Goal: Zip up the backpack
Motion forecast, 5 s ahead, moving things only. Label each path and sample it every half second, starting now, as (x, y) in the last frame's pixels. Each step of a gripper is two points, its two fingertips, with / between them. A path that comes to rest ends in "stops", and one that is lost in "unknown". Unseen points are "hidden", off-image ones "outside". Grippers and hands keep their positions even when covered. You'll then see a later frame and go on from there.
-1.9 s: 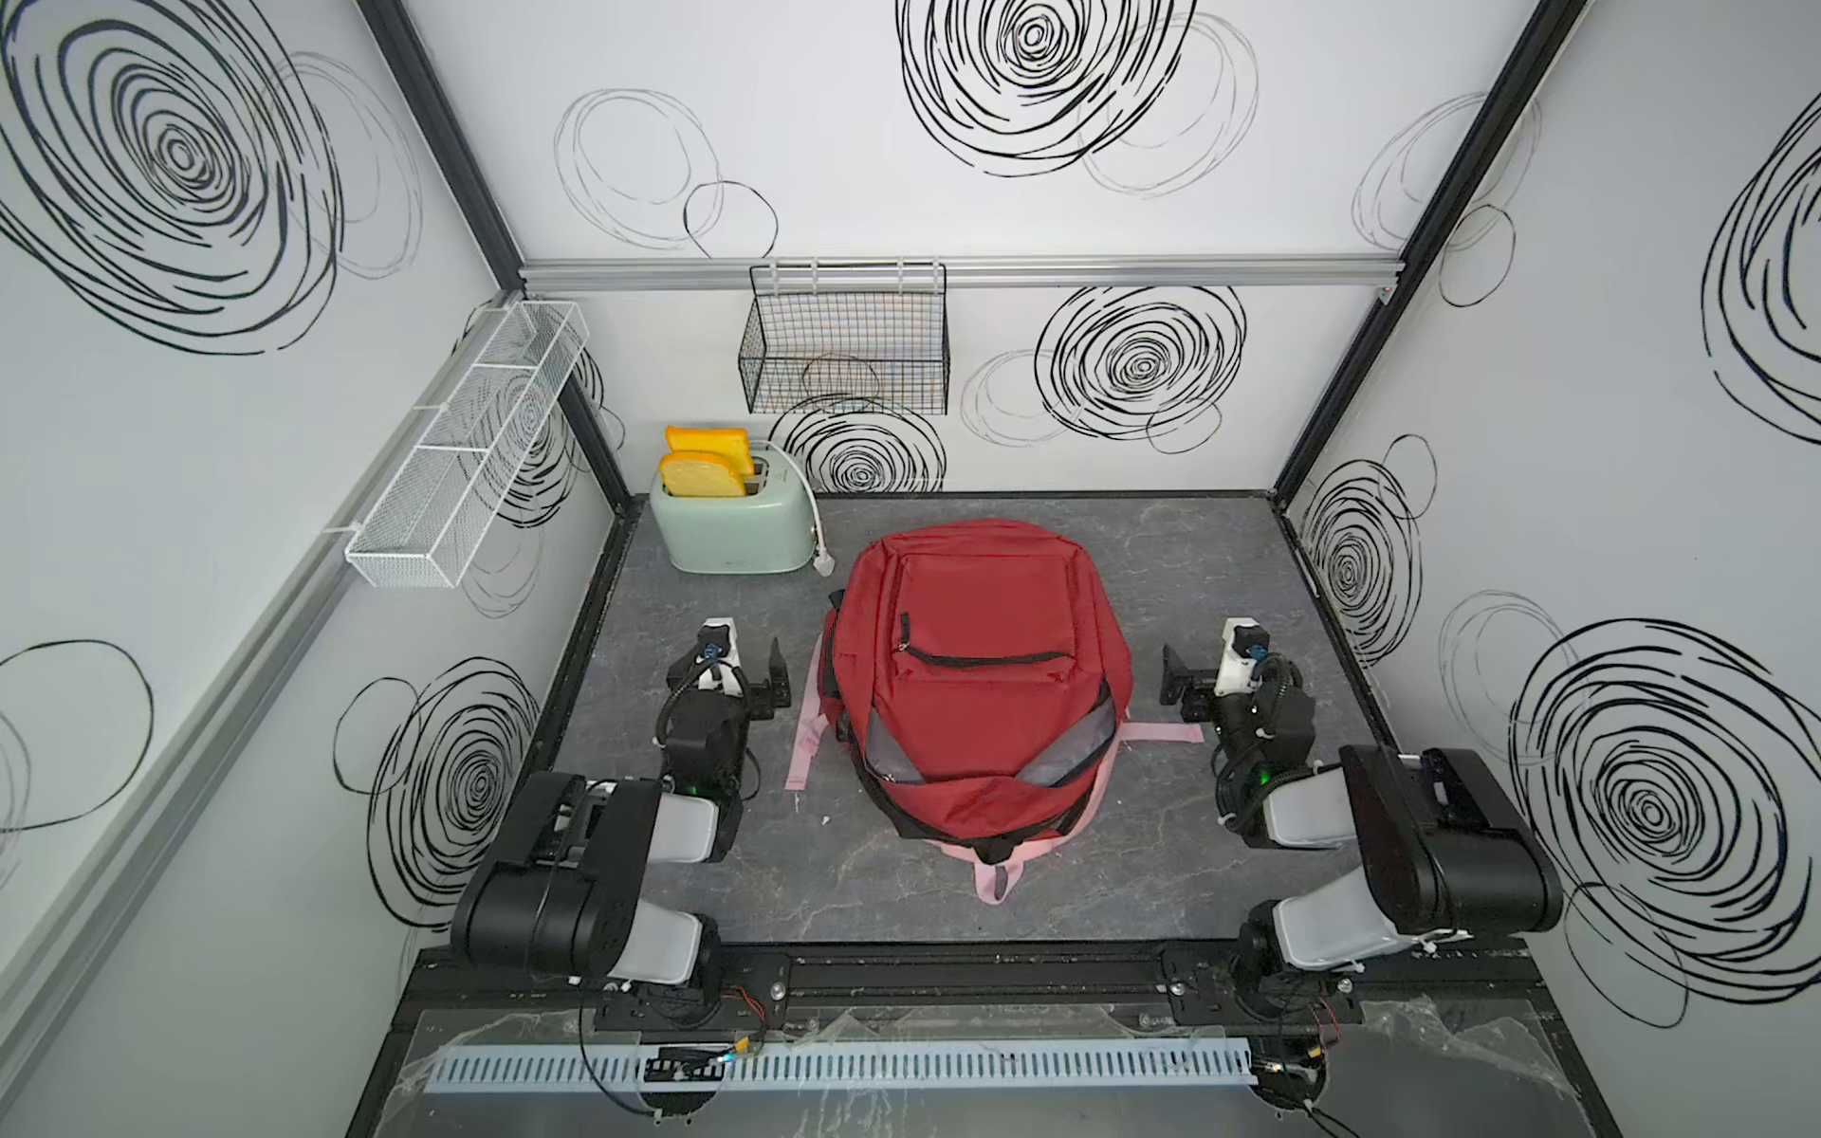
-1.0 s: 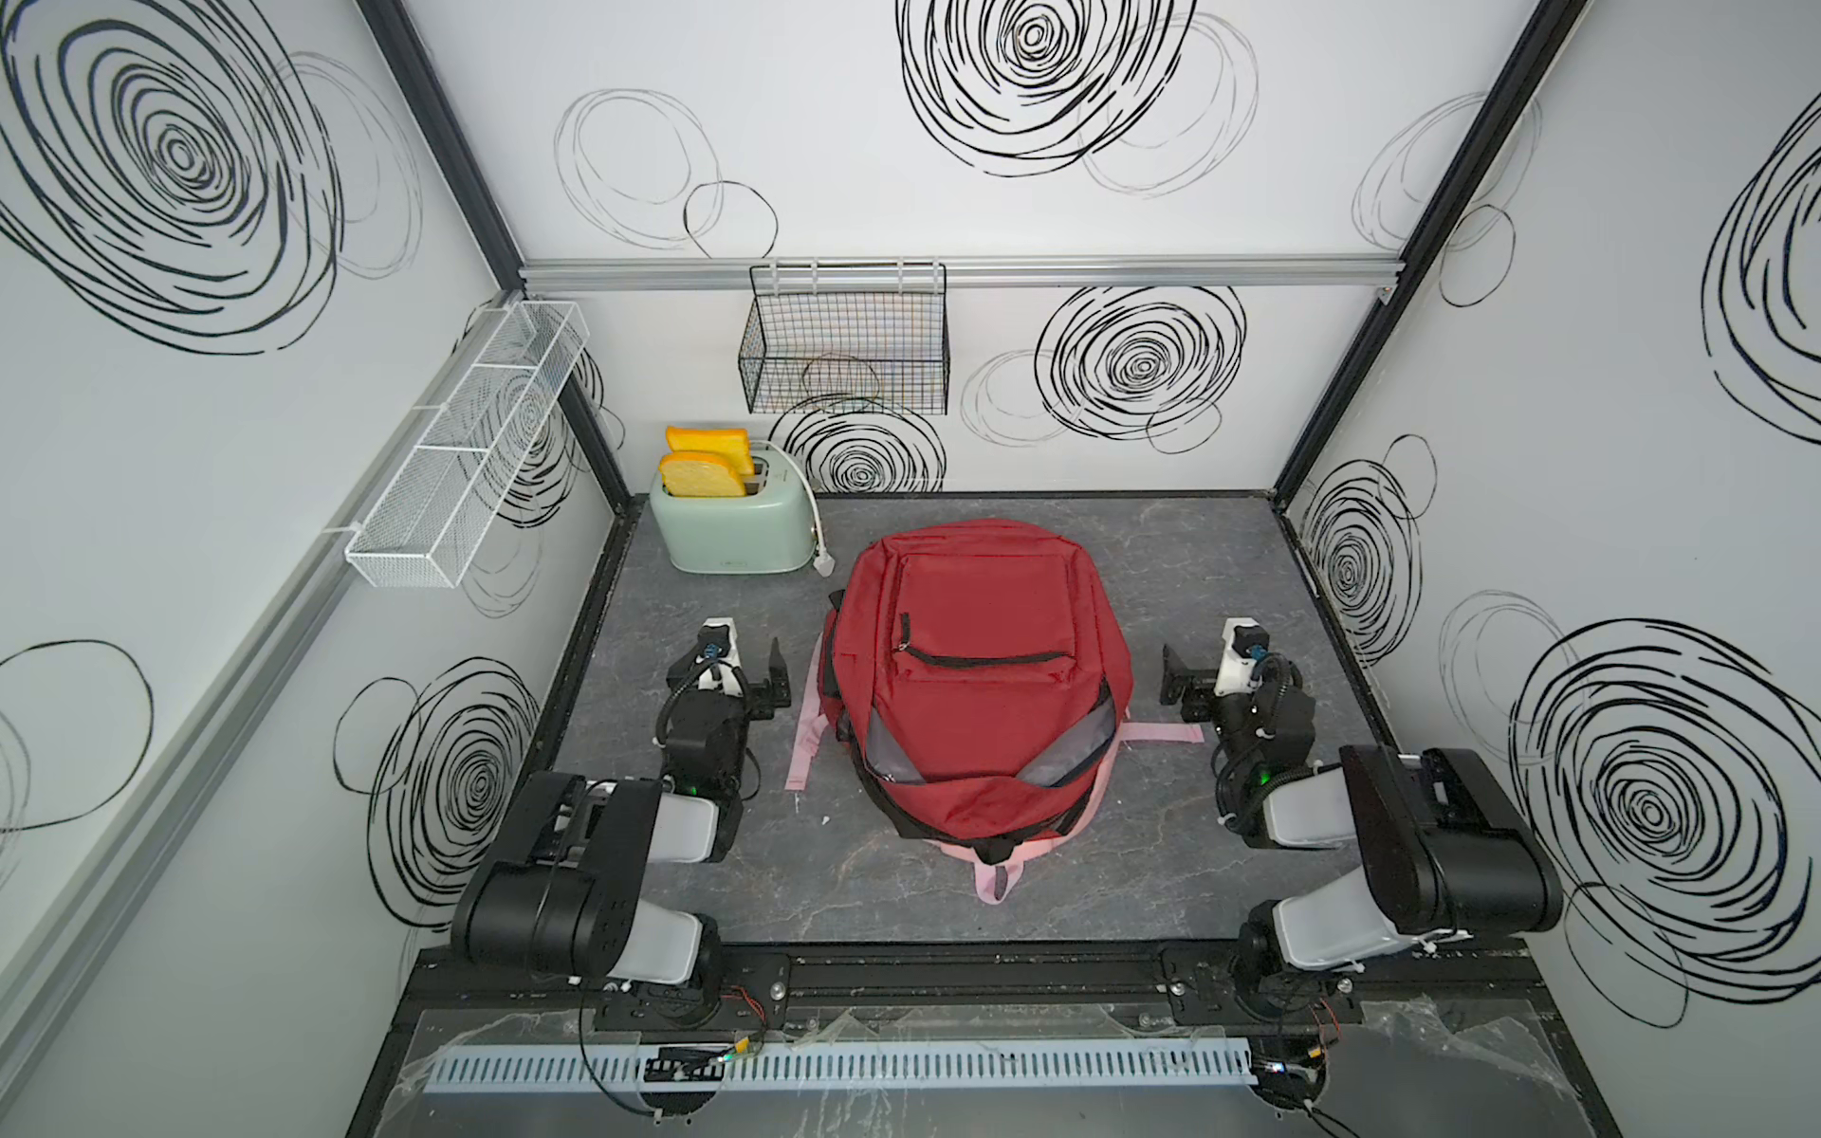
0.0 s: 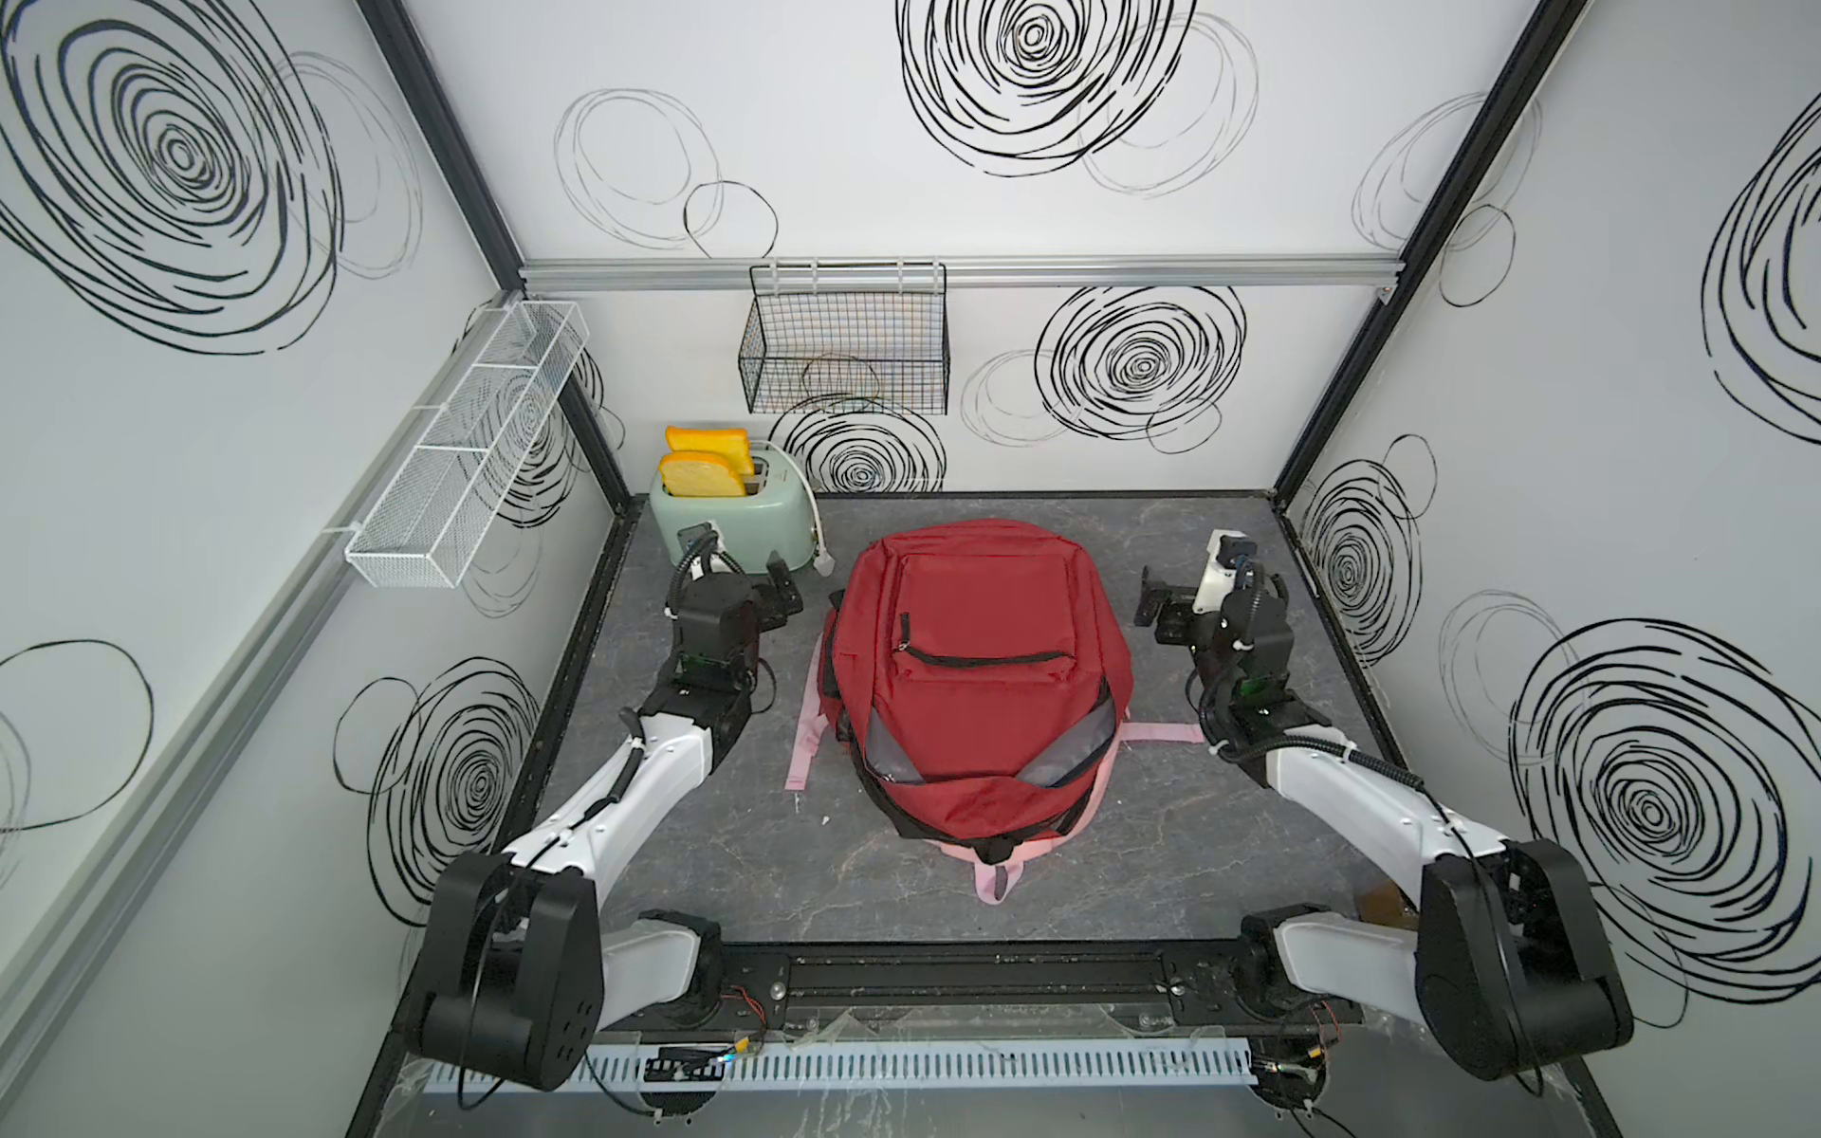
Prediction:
robot's left gripper: (707, 575)/(776, 555) (752, 612)/(814, 596) (777, 606)/(839, 596) (786, 610)/(841, 597) (791, 615)/(841, 601) (792, 624)/(843, 609) (794, 622)/(846, 608) (795, 625)/(848, 612) (805, 627)/(857, 614) (822, 642)/(870, 627) (844, 638)/(887, 626)
robot's right gripper: (1147, 570)/(1221, 577) (1168, 556)/(1227, 581) (1105, 561)/(1176, 578) (1110, 575)/(1176, 591) (1096, 589)/(1155, 605) (1097, 587)/(1155, 604) (1098, 587)/(1156, 604) (1099, 586)/(1157, 604) (1090, 593)/(1145, 611) (1077, 598)/(1127, 615) (1071, 611)/(1088, 617)

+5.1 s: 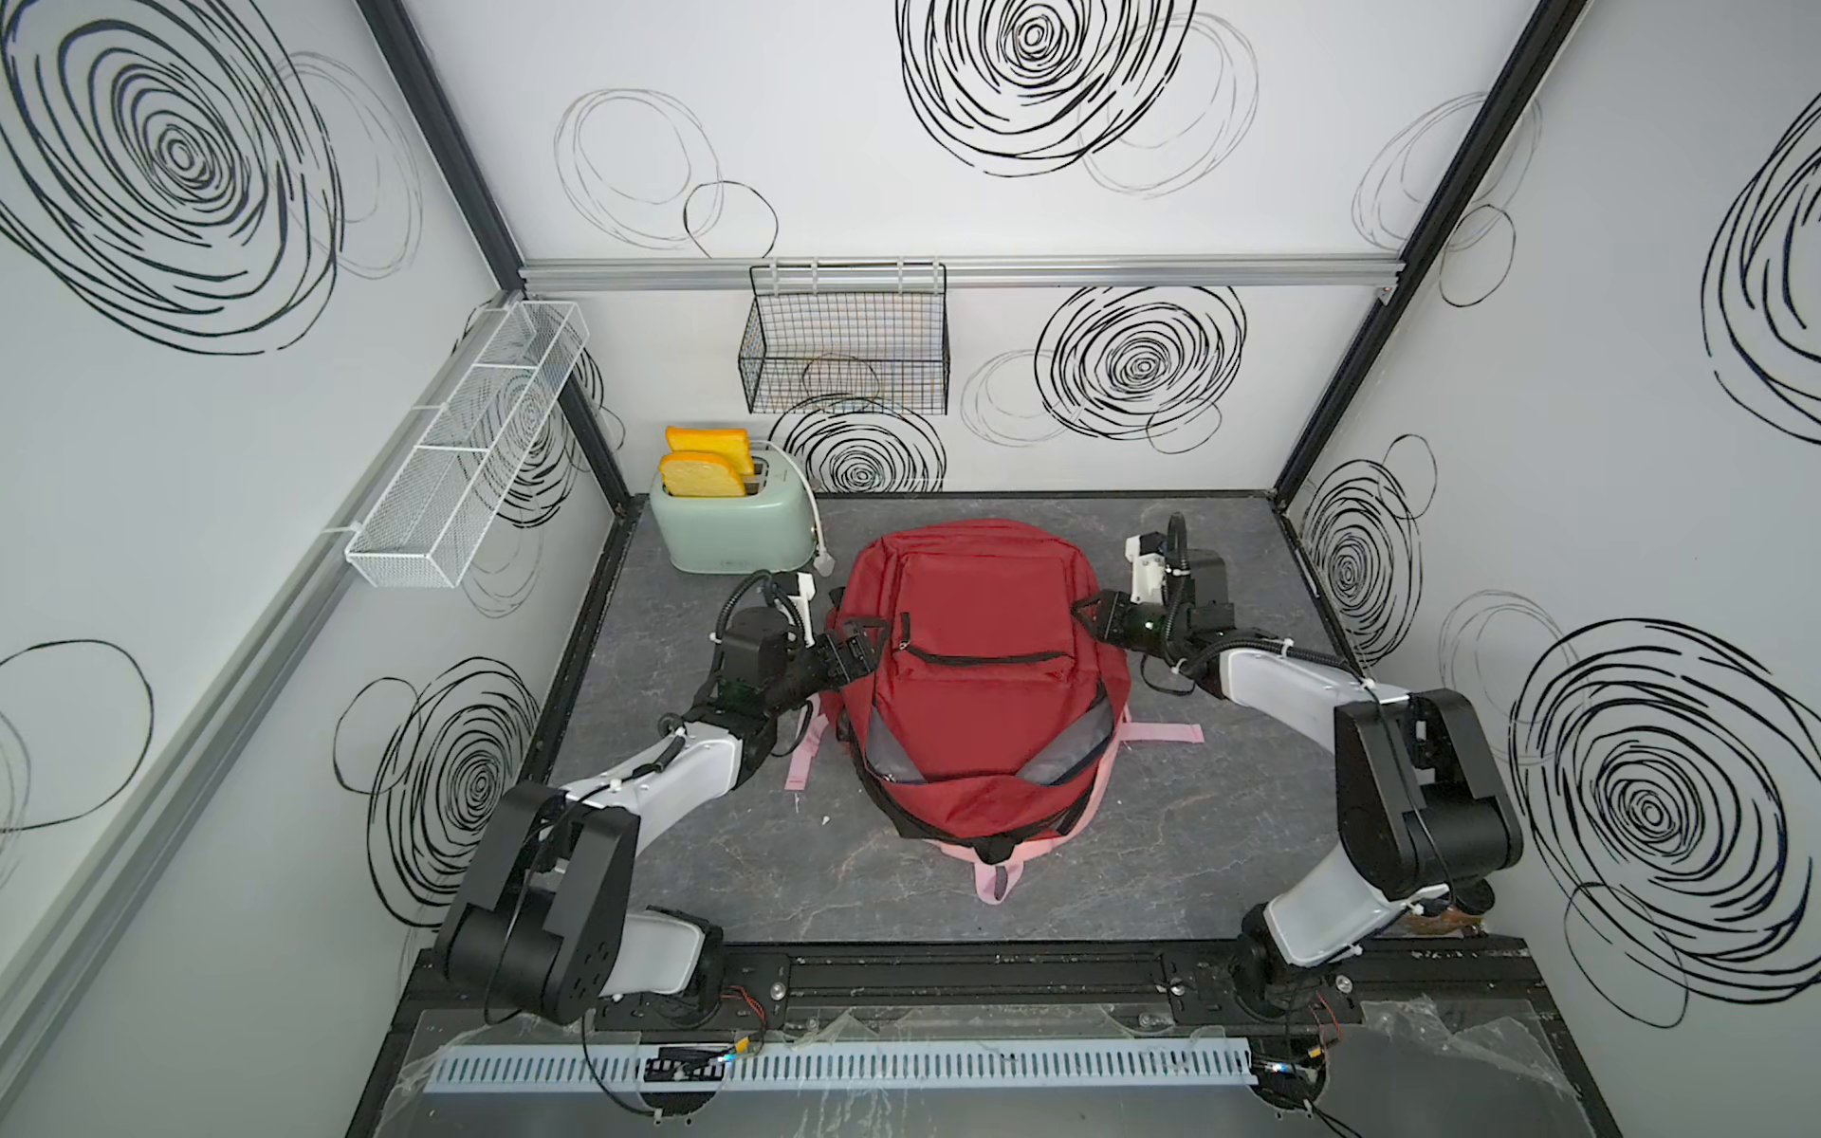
robot's left gripper: (845, 638)/(888, 626) (830, 634)/(886, 623) (820, 631)/(875, 619) (843, 641)/(892, 629) (863, 634)/(890, 627) (873, 635)/(892, 630) stops
robot's right gripper: (1071, 609)/(1085, 614) (1068, 606)/(1083, 610) (1067, 606)/(1082, 609) (1063, 602)/(1076, 605) (1058, 601)/(1070, 604) (1054, 597)/(1066, 600) (1053, 598)/(1063, 600) (1052, 595)/(1063, 597) (1061, 558)/(1107, 567) (939, 581)/(970, 576) (901, 617)/(926, 612)

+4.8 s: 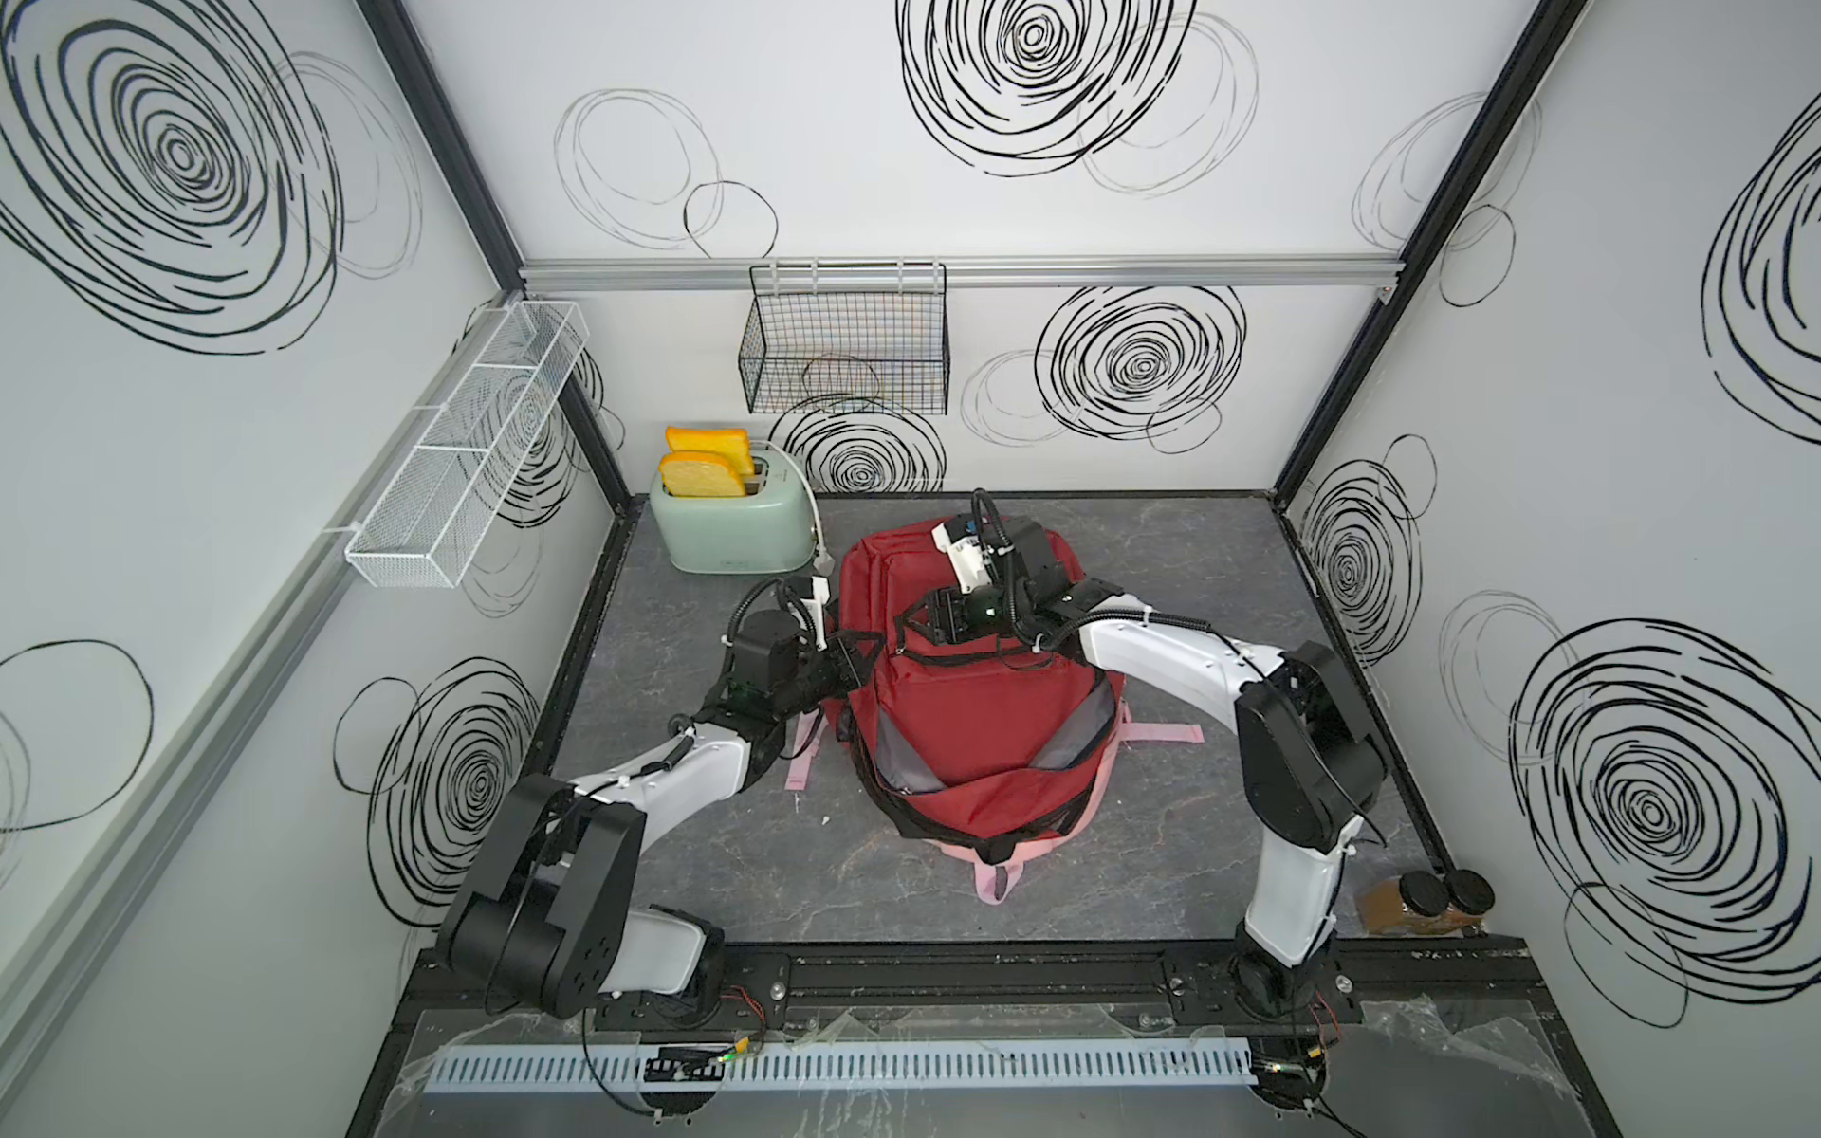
robot's right gripper: (905, 616)/(932, 611) (892, 622)/(915, 618) (885, 632)/(896, 630) (908, 632)/(909, 632) (929, 633)/(931, 632) (940, 636)/(942, 636) (934, 642)/(935, 642) (954, 640)/(956, 640) (971, 636)/(973, 636) (956, 650)/(957, 650) (916, 656)/(917, 656)

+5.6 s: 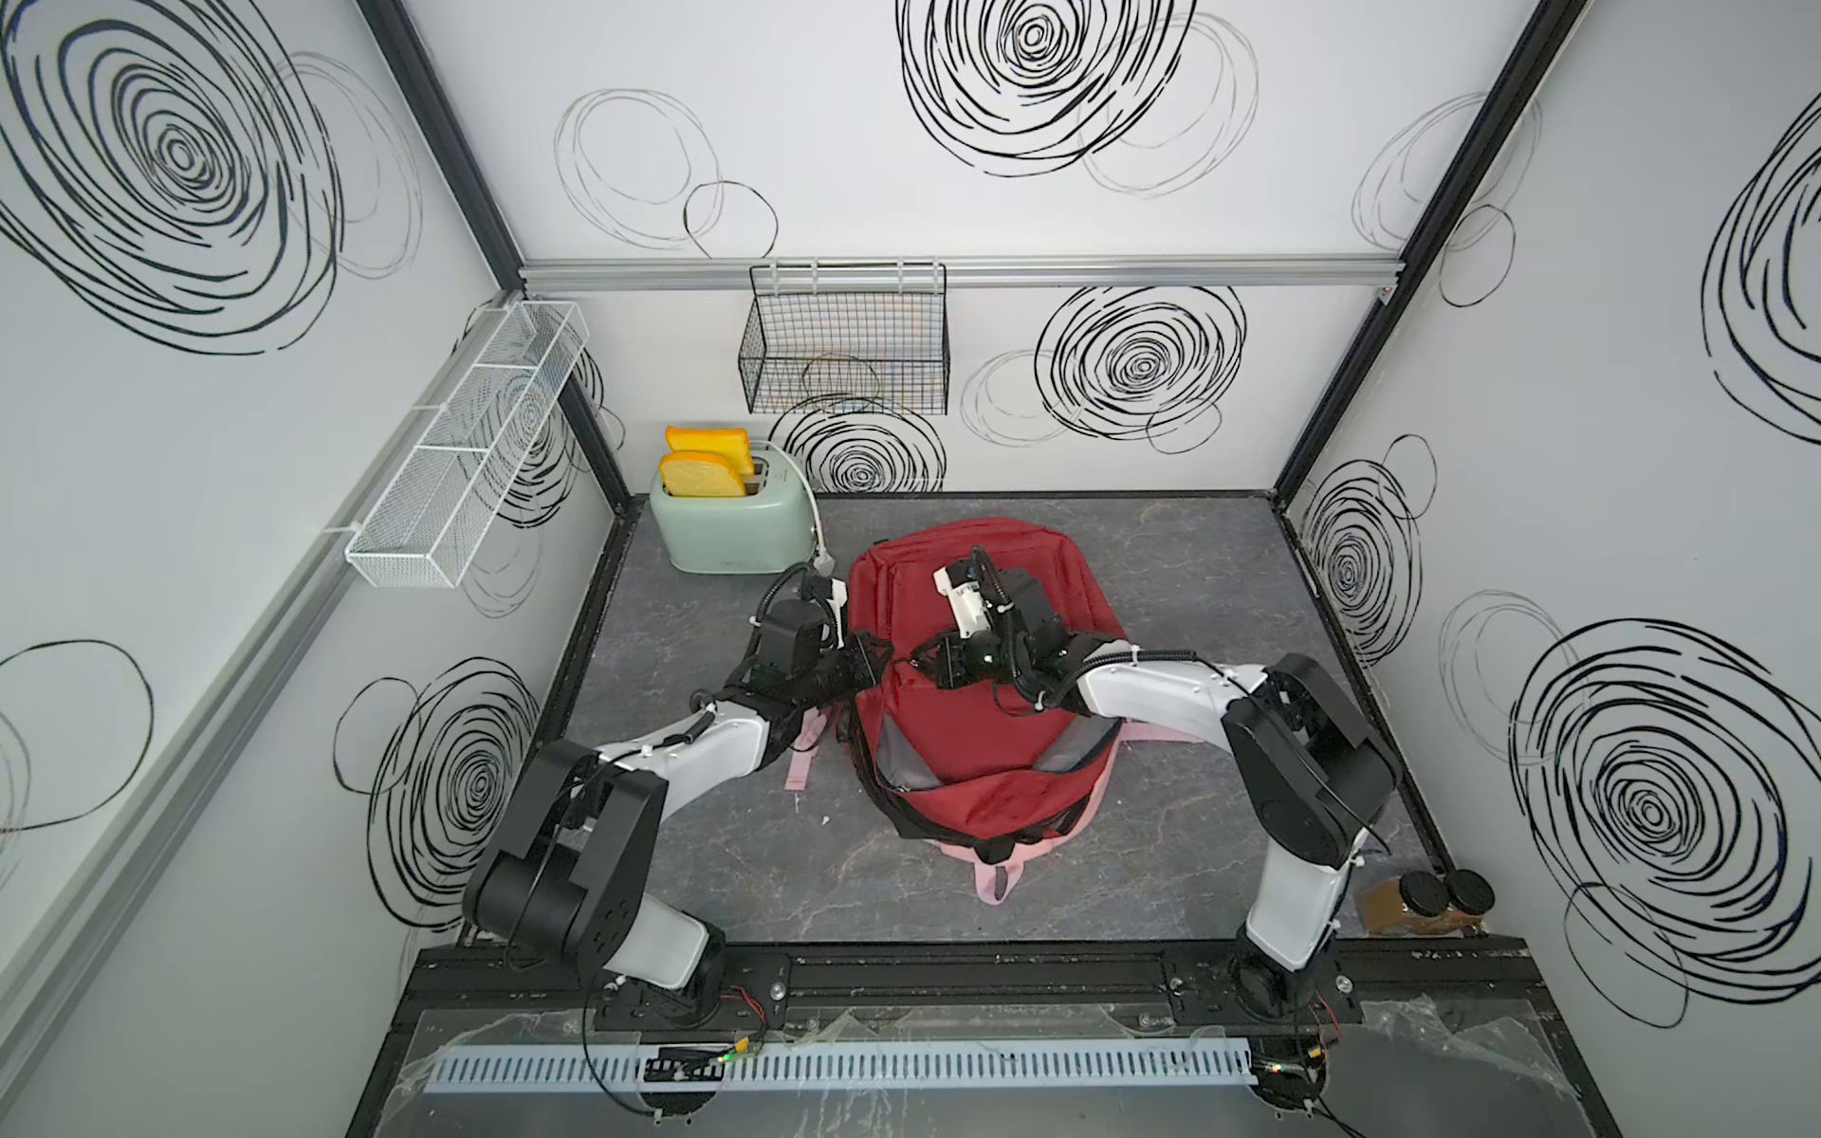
red backpack: (984, 671) (982, 671) (980, 671) (977, 670) (973, 668) (973, 666) (973, 666) (968, 665) (951, 663) (950, 642) (1092, 537)
robot's left gripper: (891, 647)/(893, 646) (883, 645)/(886, 645) (880, 646)/(882, 645) (876, 647)/(878, 646) (871, 646)/(874, 646) (869, 646)/(871, 646) (868, 647)/(870, 646) (868, 648)/(870, 647) (857, 649)/(859, 648) (840, 653)/(873, 639) (822, 653)/(861, 636)
robot's right gripper: (912, 658)/(914, 657) (924, 654)/(926, 654) (966, 643)/(968, 643) (1006, 628)/(1008, 628) (1049, 608)/(1052, 608) (1067, 600)/(1070, 601) (1084, 587)/(1128, 597) (1061, 620)/(1096, 631) (1029, 622)/(1034, 622) (1034, 586)/(1040, 585) (1165, 488)/(1172, 489)

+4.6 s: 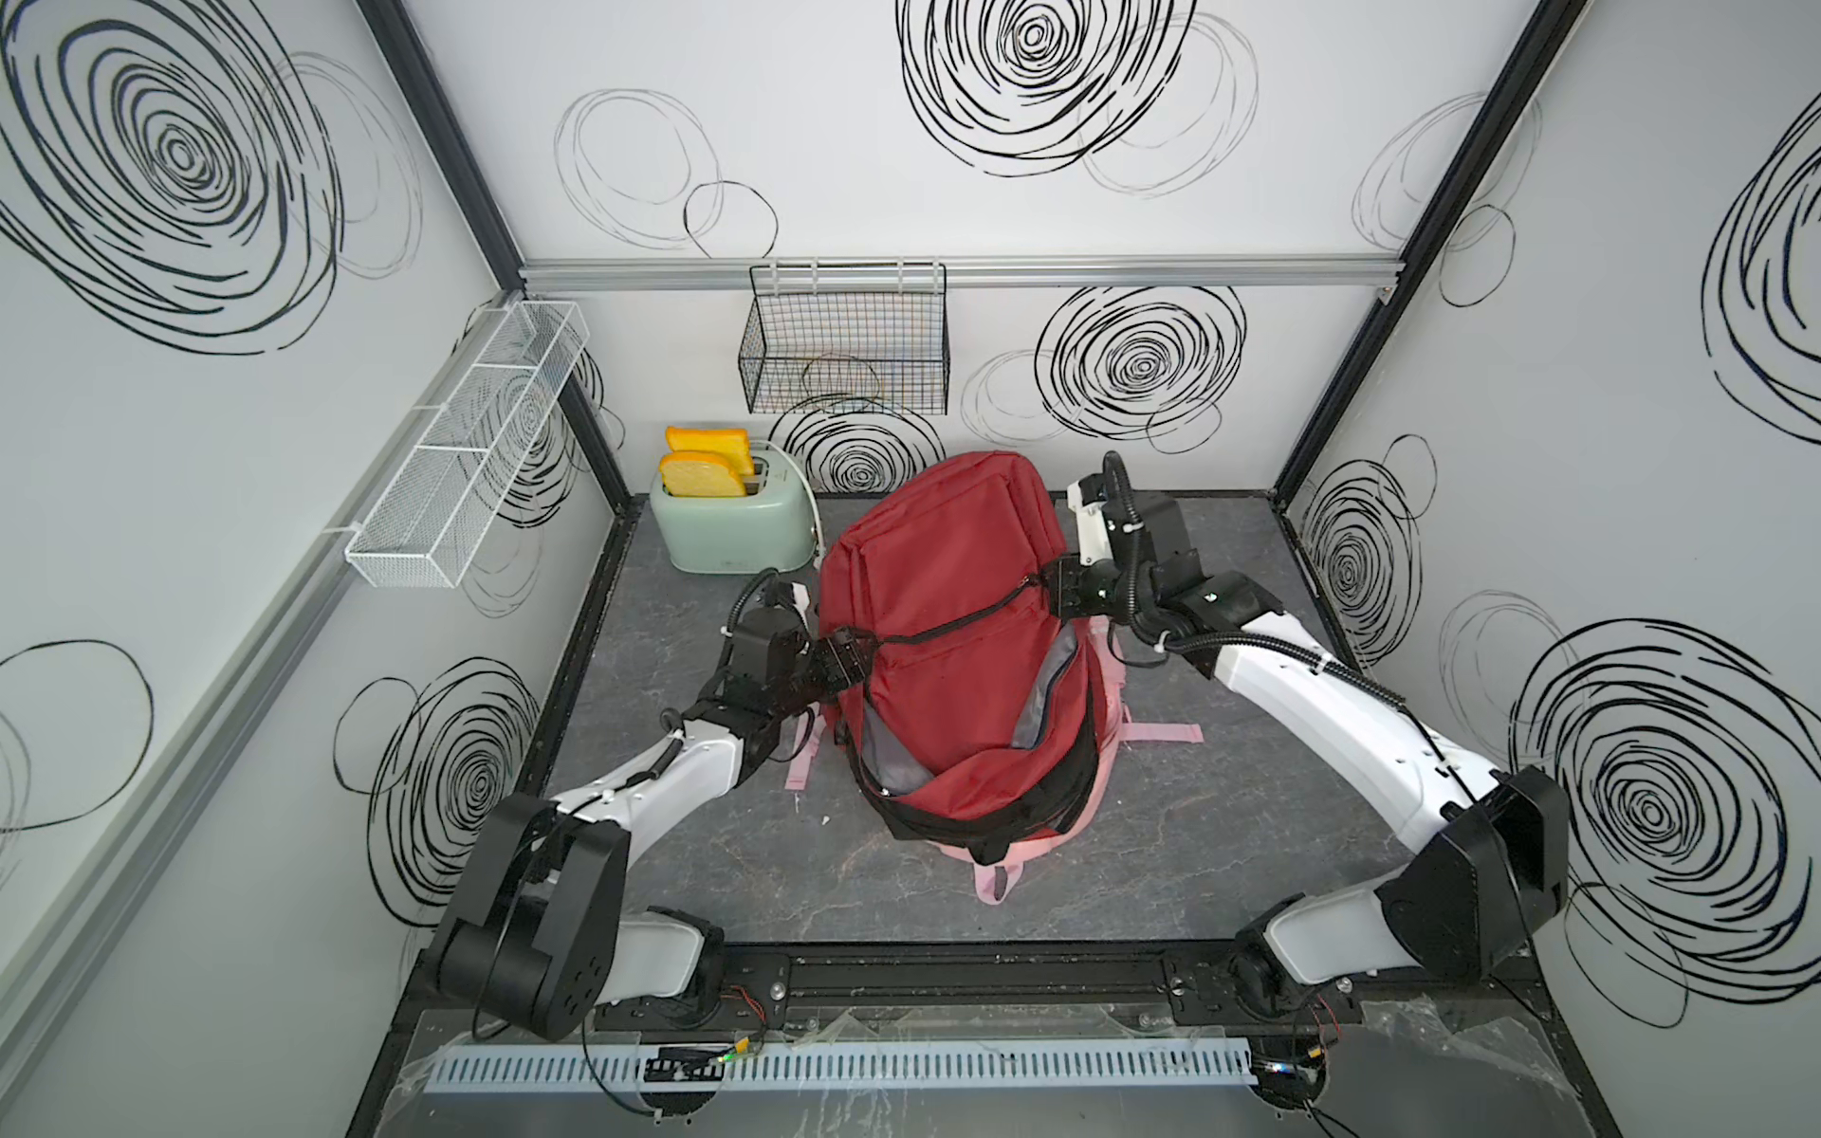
red backpack: (950, 637) (1127, 512) (1188, 552) (1184, 607) (1189, 637) (1200, 648) (1231, 660) (1243, 663) (1209, 647) (1178, 634) (1170, 632)
black backpack: (967, 691) (967, 691) (967, 691) (967, 691) (967, 691) (967, 691) (967, 691) (967, 691) (947, 693) (928, 695) (922, 696)
pink backpack: (979, 714) (979, 714) (979, 714) (979, 714) (979, 714) (979, 714) (979, 714) (979, 714) (962, 716) (945, 718) (939, 719)
robot's left gripper: (837, 652)/(874, 636) (819, 654)/(858, 636) (813, 659)/(852, 640) (797, 657)/(837, 636) (793, 659)/(833, 637) (789, 662)/(831, 640) (786, 660)/(828, 637) (783, 659)/(824, 636) (762, 653)/(802, 627) (757, 664)/(796, 637) (771, 668)/(808, 642)
robot's right gripper: (1044, 572)/(1050, 572) (1193, 468)/(1200, 469) (1226, 481)/(1233, 482) (1229, 534)/(1236, 535) (1237, 583)/(1243, 584) (1214, 597)/(1287, 619) (1238, 572)/(1317, 595) (1169, 619)/(1241, 635) (1114, 645)/(1176, 659) (1066, 634)/(1125, 643) (1100, 612)/(1166, 626)

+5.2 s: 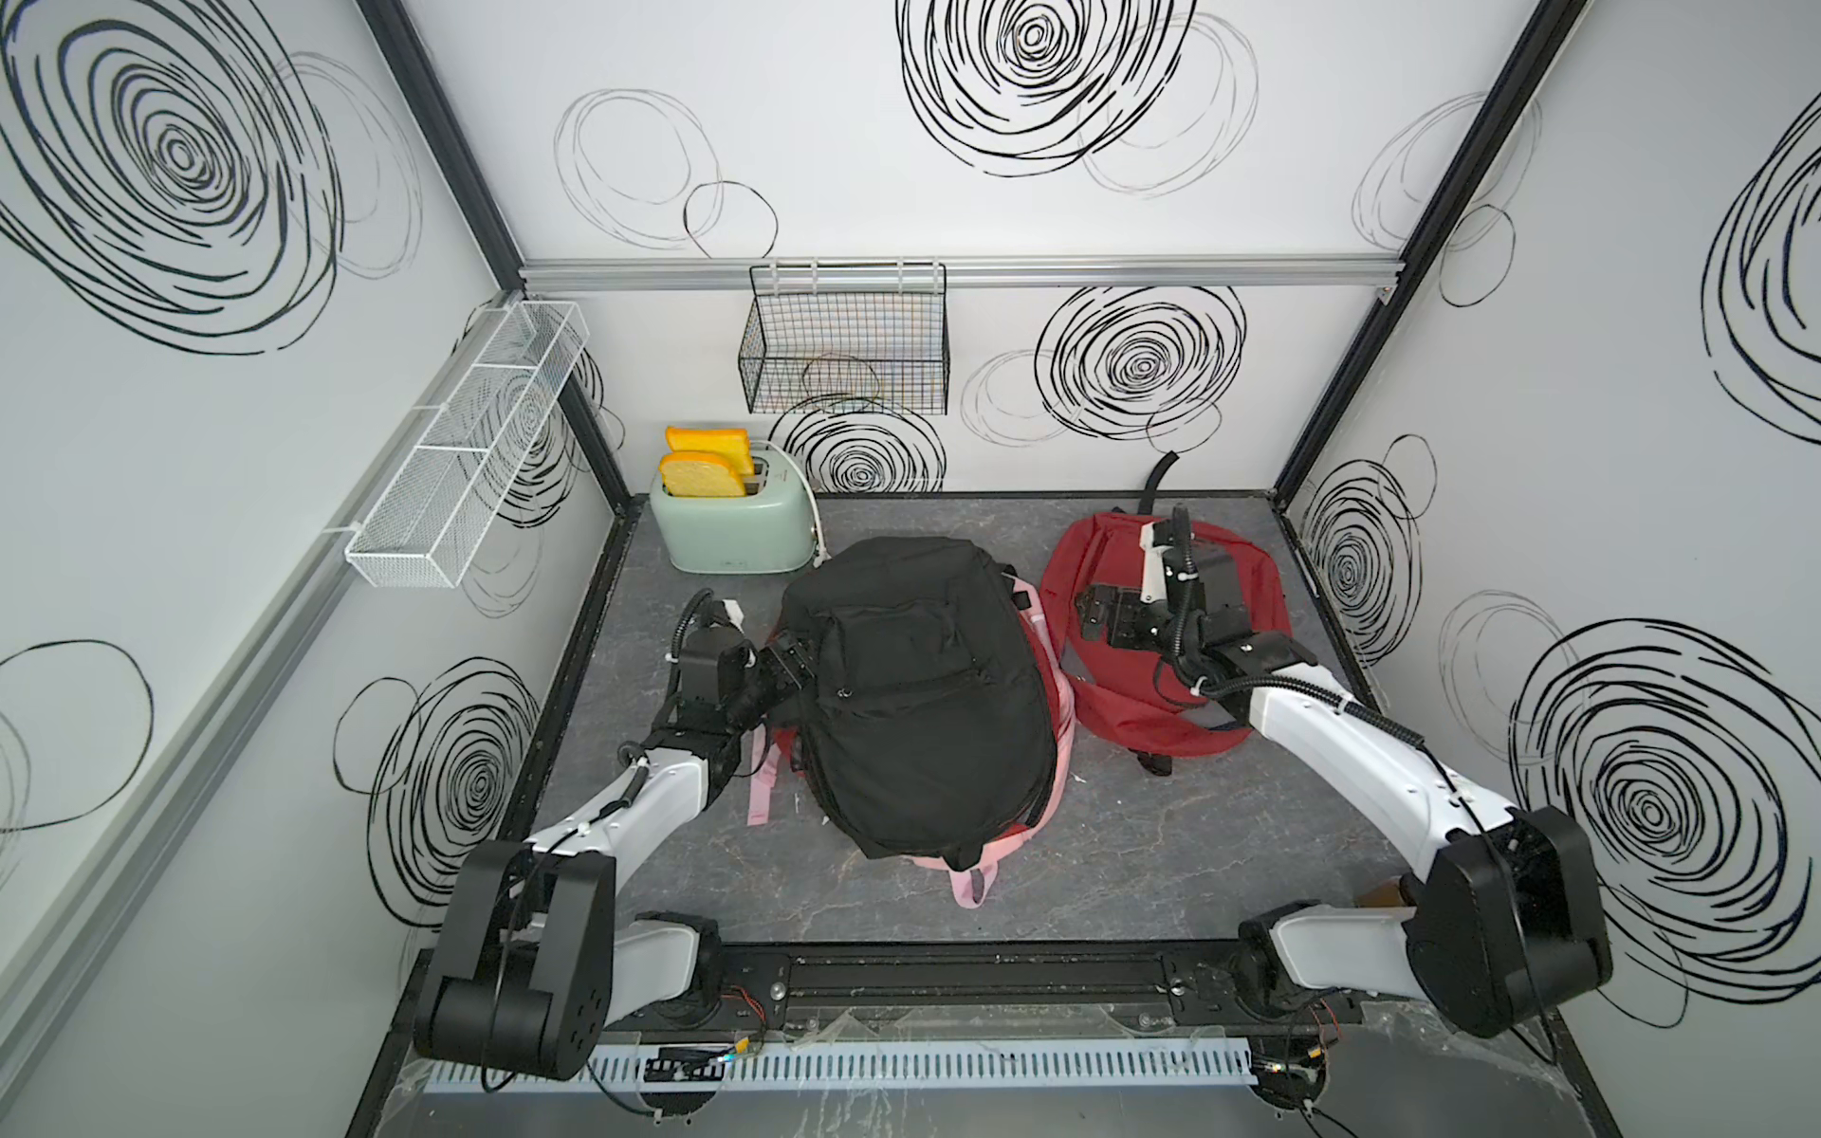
robot's left gripper: (777, 661)/(813, 637) (779, 659)/(815, 636) (781, 657)/(817, 635) (781, 657)/(817, 635) (781, 657)/(818, 635) (777, 658)/(815, 635) (775, 673)/(819, 649) (789, 684)/(830, 661) (808, 690)/(839, 672) (772, 676)/(824, 650) (780, 678)/(834, 653)
robot's right gripper: (1079, 599)/(1145, 607) (1026, 634)/(1090, 632) (1018, 632)/(1081, 629) (1020, 632)/(1083, 628) (1020, 633)/(1083, 630) (1021, 634)/(1083, 631) (997, 650)/(1056, 645) (986, 657)/(1042, 652) stops

